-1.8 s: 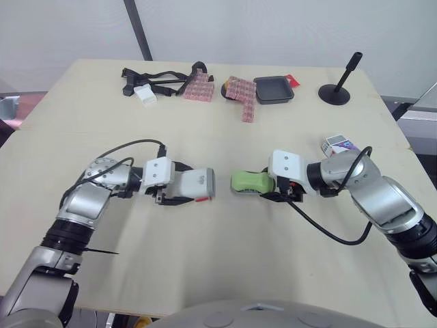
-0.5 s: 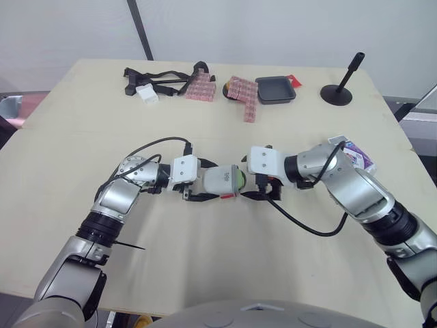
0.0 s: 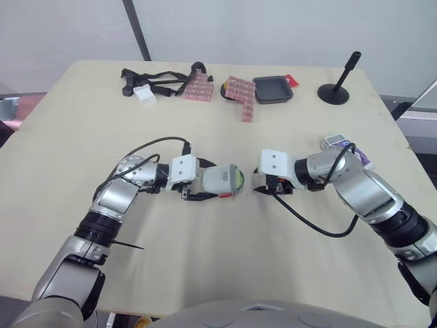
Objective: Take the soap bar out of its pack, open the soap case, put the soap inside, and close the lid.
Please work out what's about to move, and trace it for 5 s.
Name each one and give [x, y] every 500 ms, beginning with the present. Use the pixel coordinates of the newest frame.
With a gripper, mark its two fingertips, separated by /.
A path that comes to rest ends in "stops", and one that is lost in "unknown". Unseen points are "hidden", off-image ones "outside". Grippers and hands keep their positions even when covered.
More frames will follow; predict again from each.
green soap bar: [224, 180] [224, 178] [223, 176] [222, 173] [221, 170] [225, 171] [226, 172] [227, 175] [227, 177] [227, 175] [232, 168]
white soap case body with red tab: [219, 180] [219, 179] [219, 177] [218, 174] [218, 171] [221, 171] [222, 174] [223, 176] [223, 179] [223, 177] [229, 170]
left gripper: [217, 166]/[218, 195] [218, 165]/[218, 194] [217, 163]/[218, 192] [216, 160]/[218, 189] [215, 156]/[218, 186] [218, 158]/[221, 188] [220, 159]/[223, 190] [220, 161]/[223, 193] [220, 162]/[223, 196] [217, 162]/[219, 197] [208, 161]/[211, 195]
right gripper: [253, 172]/[253, 189] [248, 178]/[247, 181] [246, 177]/[247, 189] [245, 183]/[244, 190] [244, 191]/[241, 189] [235, 184]/[229, 183] [227, 184]/[219, 183] [226, 184]/[219, 184] [227, 184]/[221, 185] [229, 179]/[223, 180] [233, 169]/[228, 169]

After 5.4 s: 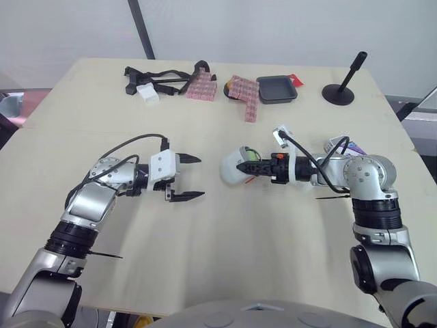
green soap bar: [240, 165] [244, 163] [245, 159] [242, 162] [241, 162] [240, 162] [240, 163] [239, 166] [234, 170] [230, 176] [230, 181]
white soap case body with red tab: [238, 166] [243, 163] [245, 160] [242, 162] [240, 163] [240, 163] [239, 163] [238, 167] [234, 171] [230, 177] [230, 182]
left gripper: [202, 161]/[206, 193] [208, 143]/[215, 172] [229, 141]/[235, 172] [232, 146]/[236, 172] [234, 150]/[236, 172] [235, 151]/[237, 172] [235, 153]/[237, 172] [233, 156]/[235, 175] [226, 161]/[230, 179] [222, 168]/[228, 186] [222, 172]/[227, 191]
right gripper: [240, 165]/[236, 167] [248, 150]/[242, 174] [244, 149]/[242, 169] [242, 151]/[239, 172] [240, 151]/[237, 172] [240, 151]/[237, 172] [239, 152]/[236, 173] [239, 152]/[238, 177] [259, 151]/[258, 182] [288, 158]/[283, 185] [289, 161]/[285, 185]

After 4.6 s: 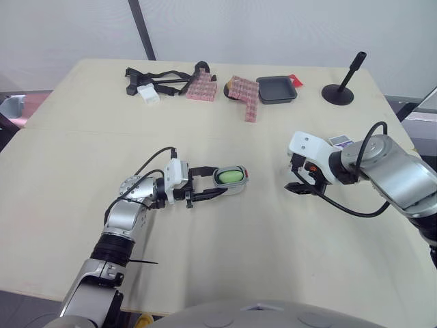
green soap bar: [231, 179] [230, 181] [229, 182] [233, 182] [236, 182] [239, 180] [242, 178] hidden hidden hidden hidden
white soap case body with red tab: [231, 180] [229, 182] [229, 183] [232, 183] [236, 182] [239, 181] [242, 179] [243, 177] [243, 175] stops
translucent white soap case lid: [300, 178] [300, 178] [300, 176] [290, 168] [280, 159] [268, 165] [257, 171] [252, 171] [248, 169] stops
left gripper: [223, 170]/[228, 189] [222, 172]/[227, 191] [221, 173]/[226, 192] [224, 173]/[229, 192] [227, 174]/[233, 192] [231, 171]/[236, 190] [234, 169]/[239, 188] [235, 168]/[240, 187] [236, 167]/[241, 186] stops
right gripper: [290, 162]/[285, 187] [289, 161]/[285, 184] [293, 167]/[290, 186] [285, 159]/[281, 177] [278, 150]/[272, 169] [265, 155]/[262, 176] [253, 159]/[253, 182] [248, 159]/[248, 183] [244, 158]/[244, 181] [241, 156]/[242, 180] [241, 152]/[244, 181]

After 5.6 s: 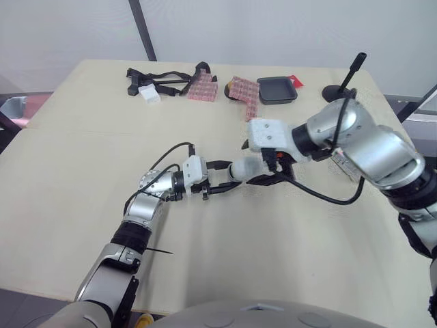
white soap case body with red tab: [244, 173] [243, 172] [243, 172] [242, 172] [241, 172] [241, 172] [241, 172] [242, 173] [240, 173] [241, 174] [225, 180]
translucent white soap case lid: [247, 168] [246, 167] [245, 167] [243, 167] [241, 167] [241, 167] [241, 168] [242, 169] [240, 170] [241, 170] [224, 166]
left gripper: [237, 165]/[242, 182] [236, 164]/[242, 181] [236, 163]/[241, 181] [235, 163]/[240, 180] [234, 163]/[238, 180] [234, 163]/[238, 180] [234, 163]/[239, 180] [234, 165]/[239, 182] [232, 165]/[237, 182] [233, 166]/[238, 183] [217, 167]/[223, 182]
right gripper: [241, 148]/[246, 182] [252, 141]/[251, 161] [259, 159]/[258, 161] [258, 159]/[257, 162] [252, 160]/[251, 163] [255, 161]/[253, 164] [246, 154]/[244, 157] [240, 160]/[239, 163] [236, 160]/[235, 163] [233, 140]/[231, 149] [271, 133]/[261, 165]

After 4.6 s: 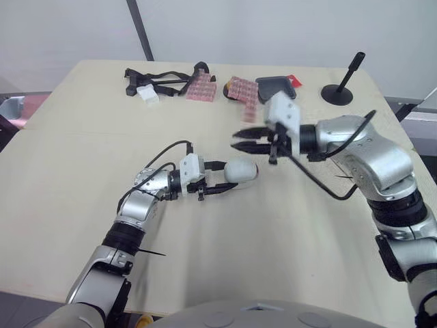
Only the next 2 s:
white soap case body with red tab: [241, 174] [228, 183] [238, 194] [243, 197] [241, 195]
translucent white soap case lid: [241, 169] [226, 167] [236, 169] [241, 172] [239, 172]
left gripper: [234, 166]/[238, 183] [219, 170]/[225, 182] [230, 180]/[236, 185] [233, 179]/[241, 185] [204, 164]/[218, 182]
right gripper: [232, 135]/[230, 146] [275, 139]/[264, 169] [290, 161]/[278, 189] [290, 161]/[276, 189] [290, 152]/[274, 178]

